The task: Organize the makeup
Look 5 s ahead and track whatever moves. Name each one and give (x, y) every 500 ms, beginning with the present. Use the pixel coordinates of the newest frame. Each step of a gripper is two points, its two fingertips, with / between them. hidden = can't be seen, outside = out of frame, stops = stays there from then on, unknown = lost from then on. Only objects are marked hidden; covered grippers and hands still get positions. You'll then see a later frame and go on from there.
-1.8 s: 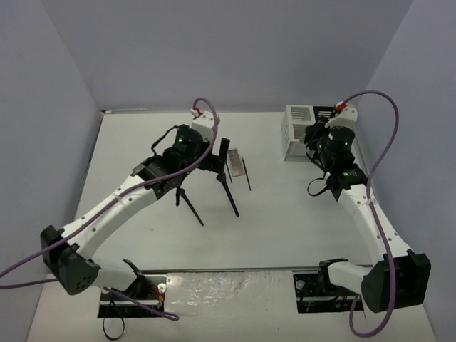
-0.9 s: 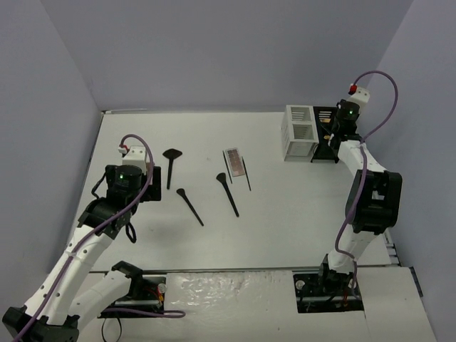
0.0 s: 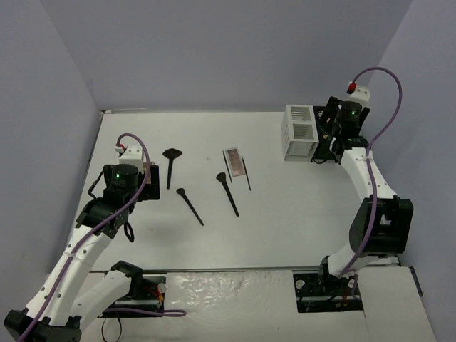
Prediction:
large black powder brush: (227, 194) (227, 194) (227, 194) (227, 194) (227, 193) (233, 184) (269, 139) (306, 93) (309, 85) (306, 105) hidden
robot's right gripper: (327, 116)/(347, 122) (258, 148)/(279, 145) (234, 185)/(251, 179) (223, 186)/(236, 181) (222, 192)/(230, 188) (221, 183)/(224, 182) (291, 91)/(295, 91) (305, 91)/(309, 91) (309, 79)/(312, 80) (299, 94)/(308, 95) (284, 94)/(298, 94)

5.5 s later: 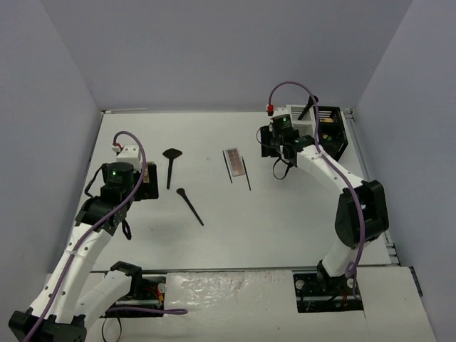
thin black makeup brush: (247, 173) (247, 173) (247, 173) (247, 173) (251, 172) (253, 171) (272, 140) (300, 93) (303, 95) (303, 106) (304, 110)
robot's right gripper: (264, 151)/(275, 150) (249, 177)/(258, 175) (246, 179)/(255, 177) (247, 175)/(254, 174) (248, 169)/(255, 167) (250, 167)/(251, 167) (254, 159)/(256, 158) (302, 86)/(304, 86) (304, 93)/(306, 93) (301, 96)/(307, 97) (286, 96)/(299, 96)

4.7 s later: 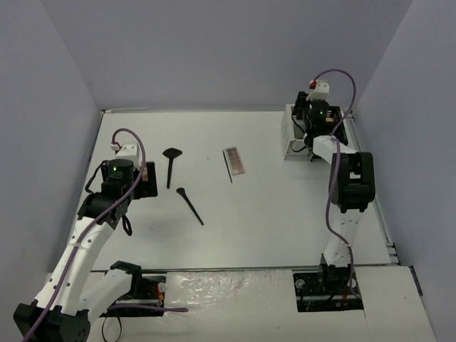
thin black makeup brush: (227, 167) (227, 167) (227, 167) (227, 167) (227, 167) (227, 167) (227, 168) (227, 165) (246, 132) (305, 84) (299, 97)
robot's right gripper: (297, 102)/(308, 102) (247, 115)/(260, 112) (219, 179)/(230, 175) (216, 171)/(226, 167) (219, 170)/(229, 167) (222, 167)/(230, 165) (223, 164)/(226, 163) (221, 169)/(222, 168) (251, 109)/(253, 109) (305, 84)/(307, 84) (300, 94)/(301, 94)

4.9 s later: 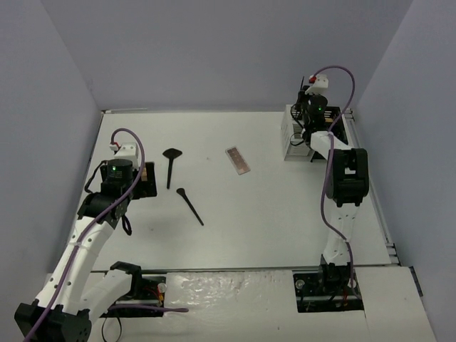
thin black makeup brush: (300, 95) (294, 105) hidden (291, 108) stops
medium black blush brush: (190, 206) (190, 206) (190, 206) (190, 206) (190, 206) (191, 205) (193, 203) (227, 174) (278, 117) (303, 90) (301, 98)
robot's left gripper: (122, 187)/(151, 185) (120, 186)/(149, 184) (118, 186)/(147, 183) (112, 186)/(142, 182) (111, 186)/(142, 182) (111, 186)/(142, 182) (111, 186)/(142, 182) (113, 186)/(143, 182) (114, 186)/(144, 182) stops
robot's right gripper: (300, 93)/(302, 94) (292, 107)/(304, 108) (248, 101)/(268, 96) (202, 192)/(217, 181) (189, 204)/(200, 196) (186, 207)/(194, 201) (189, 204)/(191, 203) (227, 173)/(229, 172) (296, 97)/(299, 98) (305, 89)/(308, 90) (300, 96)/(307, 97)

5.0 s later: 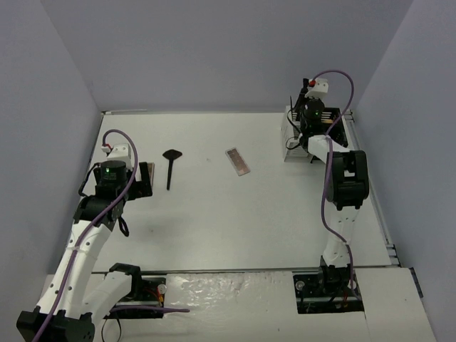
medium black blush brush: (301, 98) (303, 105) stops
black fan brush: (171, 166) (171, 166) (171, 166) (171, 166) (170, 166) (200, 160) (236, 142) (246, 139) (247, 139) (263, 130) (296, 97)
robot's left gripper: (116, 187)/(146, 184) (123, 188)/(151, 184) (142, 174)/(168, 171) (158, 179)/(176, 177) (171, 180)/(172, 180) (195, 176)/(198, 176) (231, 163)/(234, 164) (239, 163)/(241, 165) (241, 165)/(243, 166) (218, 161)/(242, 172) (138, 164)/(168, 162)
robot's right gripper: (301, 95)/(307, 96) (301, 91)/(320, 94) (300, 132)/(326, 137) (297, 150)/(324, 154) (297, 150)/(324, 154) (287, 155)/(311, 156) (262, 153)/(277, 151) (243, 148)/(255, 145) (240, 144)/(244, 143) (250, 136)/(253, 135) (303, 95)/(307, 95)

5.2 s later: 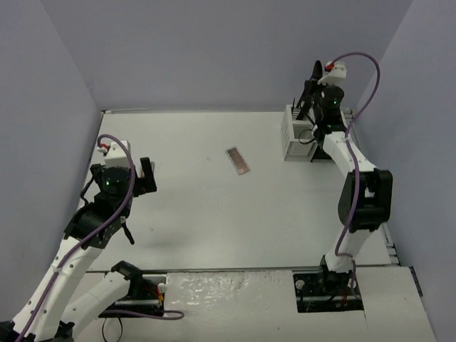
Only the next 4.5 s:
black fan brush: (310, 82) (304, 92) (302, 105) stops
brown eyeshadow palette: (146, 177) (146, 177) (146, 177) (146, 177) (146, 177) (165, 173) (194, 168) (226, 160) (231, 163) (233, 164)
robot's left gripper: (119, 178)/(150, 174) (118, 186)/(147, 180) (120, 187)/(149, 182) (126, 187)/(151, 181) (135, 183)/(156, 178) (144, 182)/(156, 180) (186, 171)/(198, 174) (218, 168)/(228, 176) (223, 170)/(233, 179) (223, 170)/(233, 179)
robot's right gripper: (307, 82)/(310, 83) (301, 90)/(304, 91) (290, 102)/(312, 105) (301, 115)/(327, 118) (282, 145)/(305, 146) (281, 146)/(304, 146) (264, 150)/(283, 148) (246, 153)/(261, 150) (233, 160)/(244, 157) (235, 160)/(237, 159)

